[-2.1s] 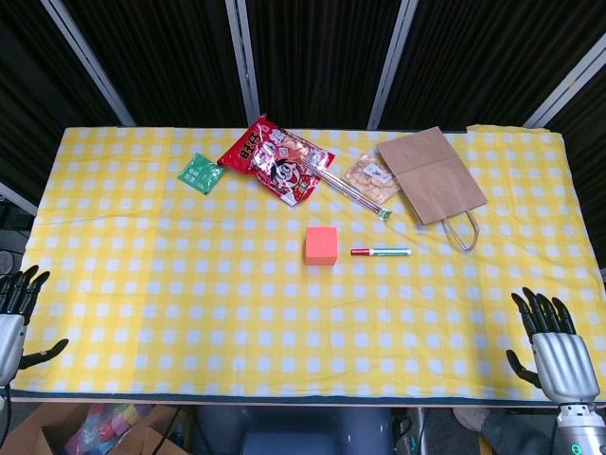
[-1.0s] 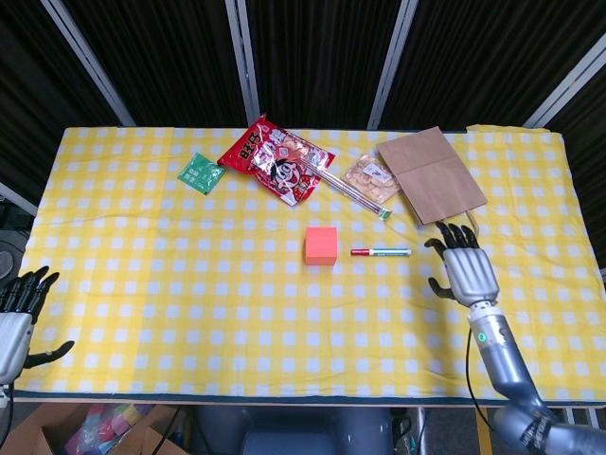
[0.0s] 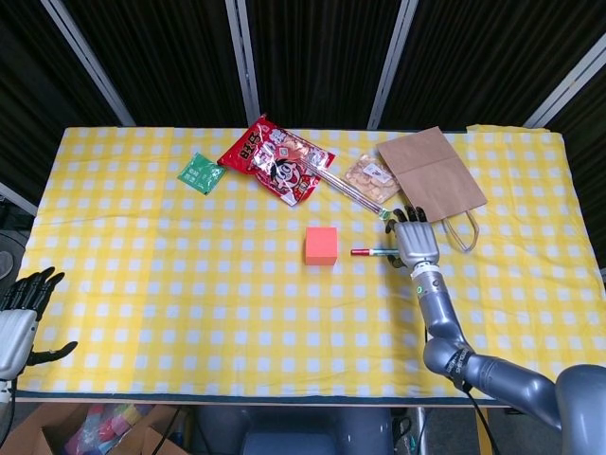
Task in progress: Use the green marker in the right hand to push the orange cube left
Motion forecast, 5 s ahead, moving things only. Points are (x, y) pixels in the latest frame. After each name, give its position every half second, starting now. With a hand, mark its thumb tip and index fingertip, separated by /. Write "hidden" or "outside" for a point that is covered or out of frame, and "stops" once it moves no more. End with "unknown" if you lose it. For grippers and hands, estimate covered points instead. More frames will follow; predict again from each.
orange cube: (321, 246) (321, 246) (321, 246) (321, 246) (321, 246) (321, 246) (319, 246) (301, 247) (301, 248) (295, 250) (280, 253)
green marker with red cap: (381, 252) (381, 252) (379, 253) (376, 255) (391, 233) (391, 245) (370, 247) (347, 247) (351, 245) (350, 245) (327, 251)
right hand: (390, 256)/(387, 232) (384, 257)/(382, 240) (380, 258)/(380, 245) (377, 259)/(378, 248) (393, 238)/(395, 228) (394, 248)/(395, 238) (372, 252)/(370, 241) (351, 252)/(348, 242) (354, 250)/(351, 240) (353, 250)/(350, 239) (331, 255)/(327, 244)

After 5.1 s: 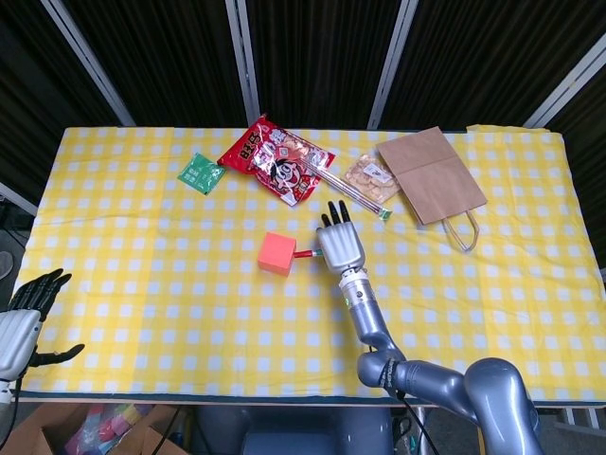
orange cube: (276, 254) (272, 256) (272, 256) (267, 257) (245, 260) (240, 261) stops
green marker with red cap: (323, 252) (329, 253) (333, 257) (318, 258) (291, 268) (305, 262) (355, 258) (390, 257) (404, 256) stops
right hand: (327, 256)/(322, 246) (331, 257)/(326, 246) (334, 261)/(330, 250) (318, 262)/(313, 252) (292, 272)/(288, 261) (306, 266)/(301, 255) (357, 262)/(352, 250) (393, 262)/(389, 245) (412, 264)/(408, 238) (443, 279)/(437, 242) (496, 324)/(497, 269)

